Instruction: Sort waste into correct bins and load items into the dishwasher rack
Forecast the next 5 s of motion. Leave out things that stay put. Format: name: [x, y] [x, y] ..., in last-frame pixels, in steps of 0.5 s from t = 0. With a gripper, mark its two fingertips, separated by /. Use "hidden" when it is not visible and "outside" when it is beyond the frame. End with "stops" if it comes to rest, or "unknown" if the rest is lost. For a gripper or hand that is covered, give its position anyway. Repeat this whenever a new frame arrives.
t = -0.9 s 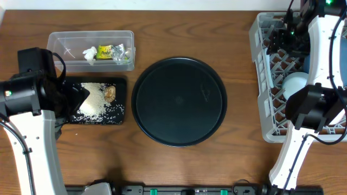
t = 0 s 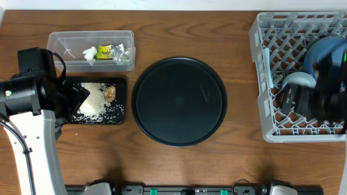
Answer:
right gripper: [279, 96]/[317, 69] [274, 125]/[314, 109] [272, 138]/[313, 128] [274, 141]/[316, 135] [261, 129]/[297, 131] [250, 114]/[285, 113] [246, 114]/[280, 110] [242, 114]/[275, 107] [244, 113]/[277, 108] [250, 112]/[285, 110] [250, 112]/[285, 110]

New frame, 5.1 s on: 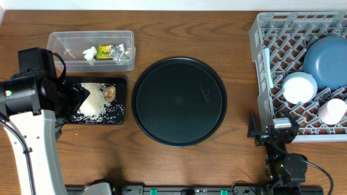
left gripper: [75, 89]/[88, 93] [70, 89]/[88, 96] [57, 105]/[84, 109] [42, 146]/[77, 132] [74, 130]/[100, 120] [88, 115]/[114, 108] [89, 112]/[117, 107] [93, 111]/[121, 108] stops

